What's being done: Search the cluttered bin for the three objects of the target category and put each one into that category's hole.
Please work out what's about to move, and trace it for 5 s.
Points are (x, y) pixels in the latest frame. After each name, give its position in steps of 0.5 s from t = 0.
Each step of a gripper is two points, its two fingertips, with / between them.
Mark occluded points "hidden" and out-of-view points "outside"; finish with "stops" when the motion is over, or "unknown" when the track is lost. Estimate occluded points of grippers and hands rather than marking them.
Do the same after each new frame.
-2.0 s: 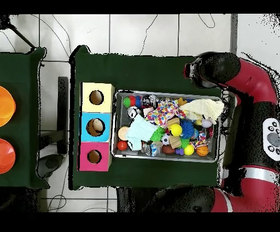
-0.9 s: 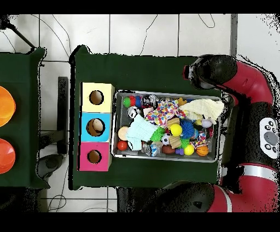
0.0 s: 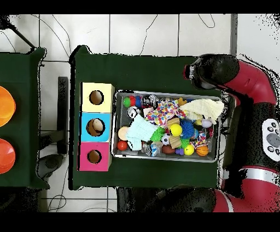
gripper: (190, 73)/(200, 74) (194, 72)/(204, 72) (196, 73)/(206, 73) (197, 80)/(207, 80) (196, 87)/(206, 88) (197, 87)/(208, 88) (203, 89)/(213, 90) (205, 90)/(215, 90) (201, 90)/(211, 91) (187, 92)/(197, 92) (184, 91)/(194, 90)

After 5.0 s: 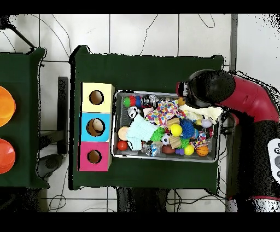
gripper: (184, 91)/(194, 90) (182, 94)/(192, 93) (184, 99)/(194, 99) (185, 106)/(196, 106) (185, 104)/(194, 104) (176, 95)/(186, 95) (171, 89)/(181, 88) (172, 86)/(181, 86) stops

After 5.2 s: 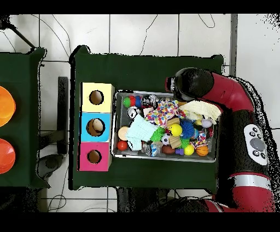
gripper: (172, 85)/(182, 84) (173, 85)/(182, 84) (176, 85)/(185, 84) (187, 88)/(196, 88) (190, 89)/(199, 90) (189, 89)/(199, 90) (188, 89)/(197, 89) (187, 89)/(196, 90) (185, 91)/(194, 92) (181, 95)/(189, 96) (179, 94)/(188, 94)

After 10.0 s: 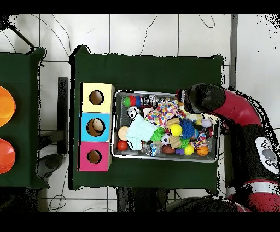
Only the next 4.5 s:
gripper: (182, 96)/(190, 96) (179, 98)/(187, 99) (178, 100)/(186, 100) (177, 100)/(186, 100) (177, 100)/(185, 101) (179, 100)/(187, 100) (183, 98)/(191, 98) stops

